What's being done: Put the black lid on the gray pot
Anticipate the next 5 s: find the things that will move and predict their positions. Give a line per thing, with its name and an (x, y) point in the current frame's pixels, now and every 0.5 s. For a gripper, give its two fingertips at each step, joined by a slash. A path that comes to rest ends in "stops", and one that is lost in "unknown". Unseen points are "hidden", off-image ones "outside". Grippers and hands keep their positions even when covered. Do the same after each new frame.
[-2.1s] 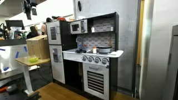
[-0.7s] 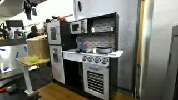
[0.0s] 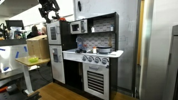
black robot gripper: (49, 23)/(58, 19) (60, 32)/(72, 30) (63, 34)/(75, 33) (68, 40)/(79, 38) (71, 43)/(79, 42) (74, 46)/(82, 45) (76, 48)/(84, 48) (77, 49)/(85, 49) (76, 49)/(83, 49) (76, 49)/(84, 49) (77, 50)/(84, 50)

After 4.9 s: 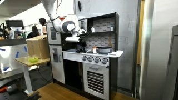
black pot lid: (81, 51) (81, 51) (81, 51) (82, 48) (85, 41) (91, 42) (95, 41) (97, 41) (100, 40) (102, 41) (103, 42)
black robot gripper: (77, 50)/(84, 50) (78, 50)/(84, 50) (80, 50)/(82, 50) (81, 47)/(83, 47) (84, 40)/(86, 40) (90, 40)/(93, 40) (94, 40)/(96, 40) (96, 39)/(99, 39) (98, 39)/(101, 39) (101, 40)/(103, 40) (102, 41)/(105, 40)

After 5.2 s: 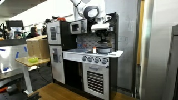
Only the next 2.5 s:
black pot lid: (103, 42) (103, 44) (103, 45) stops
black robot gripper: (102, 41)/(105, 41) (102, 43)/(105, 43) (101, 44)/(106, 44) (99, 42)/(109, 42) (102, 37)/(112, 37) (96, 34)/(107, 35)

